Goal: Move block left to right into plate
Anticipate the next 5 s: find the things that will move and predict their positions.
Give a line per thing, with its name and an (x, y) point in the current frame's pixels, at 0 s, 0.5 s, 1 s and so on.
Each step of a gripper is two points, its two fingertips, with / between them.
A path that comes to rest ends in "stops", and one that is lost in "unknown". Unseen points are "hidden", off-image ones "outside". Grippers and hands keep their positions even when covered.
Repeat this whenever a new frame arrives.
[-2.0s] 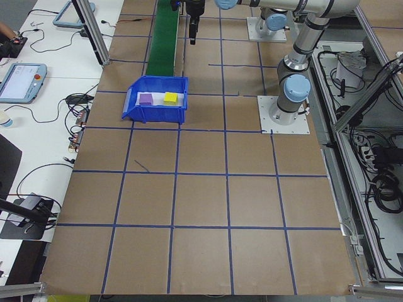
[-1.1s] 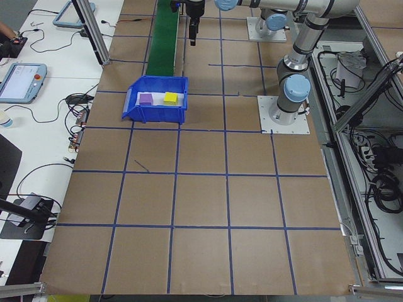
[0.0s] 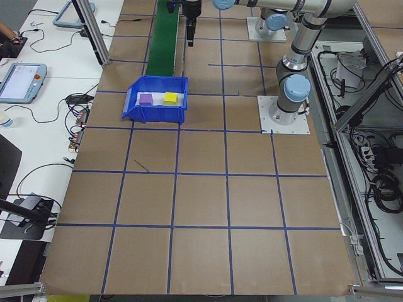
purple block: (146, 100) (146, 100) (146, 100) (146, 100) (145, 94) (144, 88) (148, 78) (161, 62) (161, 65) (160, 63) (160, 60)
robot's left gripper: (191, 46)/(193, 34) (166, 59)/(168, 47) (145, 83)/(147, 70) (140, 98)/(143, 85) (146, 105)/(147, 97) (142, 103)/(143, 96) (145, 80)/(146, 73) (159, 67)/(161, 60) (159, 71)/(162, 61) (158, 68)/(160, 57) (167, 49)/(169, 37)

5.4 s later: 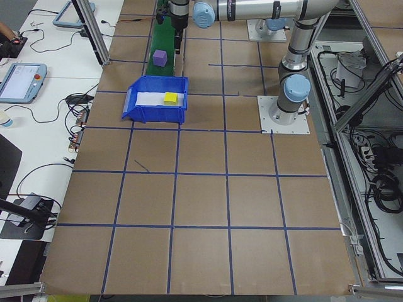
purple block: (160, 58) (161, 54) (161, 50) (162, 46) (162, 42) (162, 40) hidden hidden hidden hidden hidden
yellow block: (171, 99) (171, 99) (171, 99) (170, 99) (170, 98) (165, 84) (159, 66) (159, 65) (159, 64) (159, 60) (160, 56)
robot's left gripper: (177, 53)/(180, 41) (182, 57)/(184, 45) (180, 73)/(181, 61) (169, 97)/(170, 85) (169, 105)/(170, 96) (161, 91)/(162, 82) (155, 61)/(157, 53) (156, 62)/(159, 52) (156, 65)/(159, 54) (166, 43)/(169, 31) (190, 39)/(191, 26)

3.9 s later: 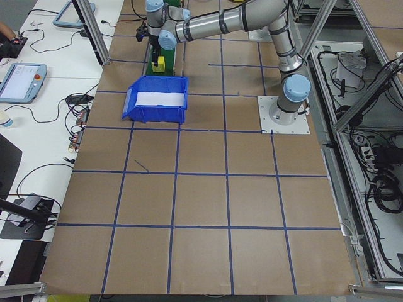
purple block: hidden hidden hidden (165, 18) (165, 16) (166, 13) (166, 10) (167, 8) hidden hidden hidden
yellow block: (159, 64) (159, 60) (159, 56) (160, 52) (160, 48) (161, 44) (161, 41) (162, 38) (162, 34) (163, 31) (163, 28)
robot's left gripper: (156, 65)/(159, 55) (164, 46)/(166, 35) (188, 38)/(190, 26) (193, 42)/(194, 30) (193, 42)/(194, 30) (192, 42)/(193, 30) (192, 42)/(193, 30) stops
robot's right gripper: outside outside outside outside outside (161, 1)/outside (163, 8)/(165, 6) (165, 10)/(166, 9) outside outside outside

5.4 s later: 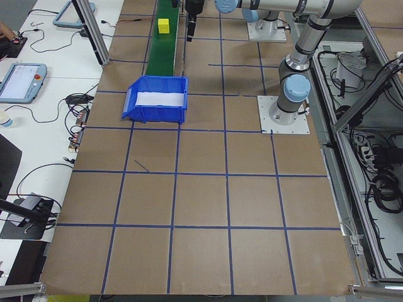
yellow block: (164, 26) (164, 23) (164, 19) (165, 16) (165, 13) (166, 11) (167, 8) (167, 5) hidden hidden hidden
robot's right gripper: outside outside outside outside outside (163, 4)/(165, 1) (165, 8)/(167, 4) (167, 9)/(168, 7) outside outside outside

